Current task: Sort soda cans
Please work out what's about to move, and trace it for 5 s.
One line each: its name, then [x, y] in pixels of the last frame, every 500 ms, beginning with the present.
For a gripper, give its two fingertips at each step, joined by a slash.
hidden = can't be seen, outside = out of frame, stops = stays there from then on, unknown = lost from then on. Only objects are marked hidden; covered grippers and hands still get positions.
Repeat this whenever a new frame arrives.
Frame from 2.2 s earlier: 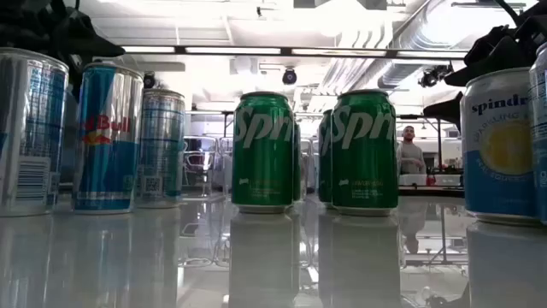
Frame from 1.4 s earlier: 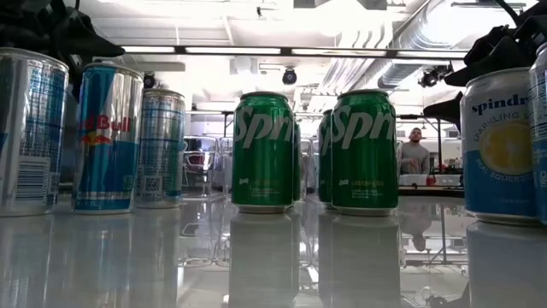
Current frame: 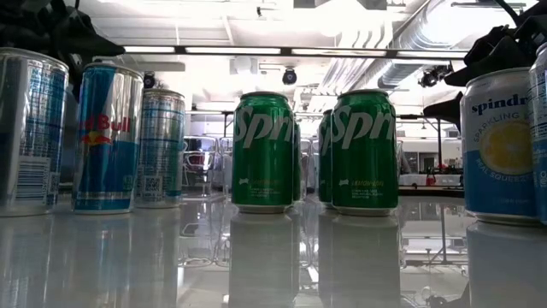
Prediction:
blue and silver Red Bull can: hidden hidden hidden hidden hidden hidden hidden hidden [116, 104] [168, 81] [197, 120]
robot's left gripper: [135, 84]/[125, 54] outside outside [176, 11]/outside [132, 67]/[108, 49] [112, 99]/[83, 85] [120, 126]/[92, 115] [120, 133]/[94, 125] [118, 108]/[99, 98] [188, 47]/[186, 39] [198, 115]/[193, 112]

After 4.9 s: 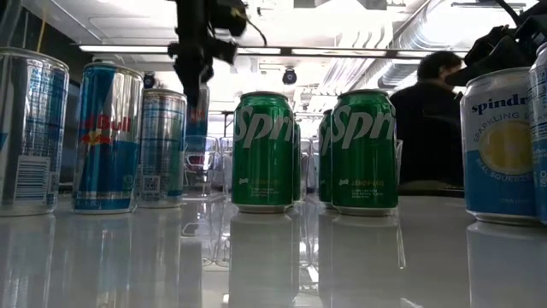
blue and silver Red Bull can: [196, 118] [202, 135] [206, 137] [201, 148] [196, 159] stops
robot's left gripper: [198, 110]/[193, 108] [205, 125]/[202, 121] [209, 127]/[208, 122] [200, 145]/[198, 141] [196, 150]/[193, 146] [199, 142]/[196, 137] [196, 85]/[194, 78] outside outside [118, 57]/[113, 38] [114, 99]/[105, 83]

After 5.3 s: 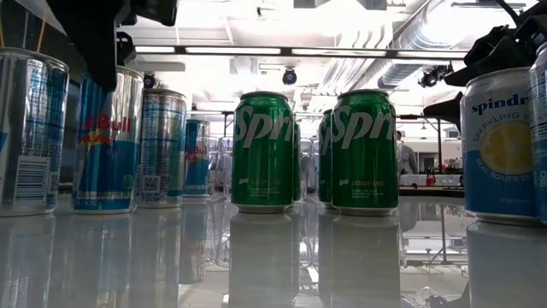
blue and silver Red Bull can: [108, 139] [111, 139] [158, 41] [166, 57] [168, 80] [165, 127] [165, 154] [166, 158] stops
blue and silver Red Bull can: [162, 149] [162, 149] [161, 149] [158, 169] [157, 184] [161, 184] stops
robot's left gripper: [119, 104]/[111, 89] [120, 101]/[114, 87] [167, 13]/outside [191, 39]/[189, 35] [170, 57]/[170, 55] [169, 108]/[168, 105] [168, 136]/[167, 133] [170, 138]/[169, 134] [165, 104]/[164, 97] [140, 45]/[127, 22] [76, 42]/outside

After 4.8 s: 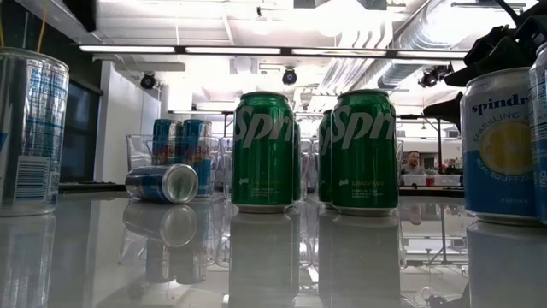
blue and silver Red Bull can: [26, 133] [30, 133] [41, 133] [34, 133] [34, 133] [37, 133] [50, 130] [80, 126] [94, 139] stops
robot's left gripper: [91, 29]/outside [64, 69]/outside [83, 79]/outside [78, 47]/outside [65, 86]/outside [67, 94]/[1, 80] [77, 91]/[67, 77] [89, 93]/[95, 82] [100, 96]/[103, 81] [103, 73]/[40, 57] [136, 75]/[78, 60]

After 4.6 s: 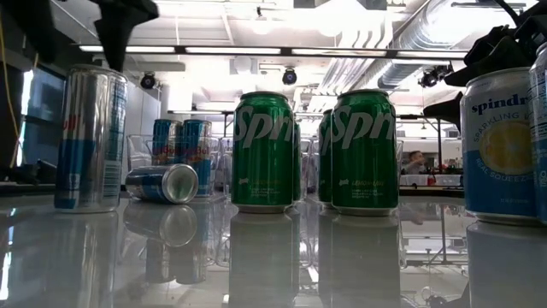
blue and silver Red Bull can: [91, 139] [91, 139] [91, 139] [90, 139] [145, 47] [167, 90] [189, 132] [203, 158] stops
robot's left gripper: [119, 73]/[59, 62] [135, 82]/[76, 66] [127, 105]/[63, 95] [113, 111]/[76, 101] [151, 41]/[144, 21] [183, 67]/[187, 62] [197, 128]/[200, 126] [202, 141]/[206, 138] [198, 141]/[201, 138] [198, 143]/[202, 139] [200, 122]/[203, 118]

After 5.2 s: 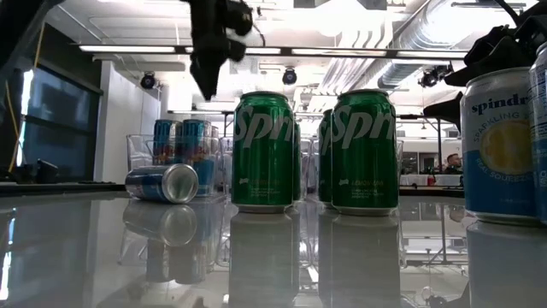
blue and silver Red Bull can: [162, 184] [162, 184] [162, 184] [137, 184] [107, 183] [79, 183] [54, 183] [28, 182] [34, 181] [82, 160] [137, 112]
robot's left gripper: [207, 100]/[212, 95] [211, 51]/[203, 31] [165, 125]/[171, 124] [169, 159]/[175, 161] [96, 128]/[103, 129] [43, 122]/[62, 127] outside/[20, 152] [3, 199]/[65, 185] [46, 198]/[85, 186] [113, 156]/[132, 144] [157, 99]/[172, 93]

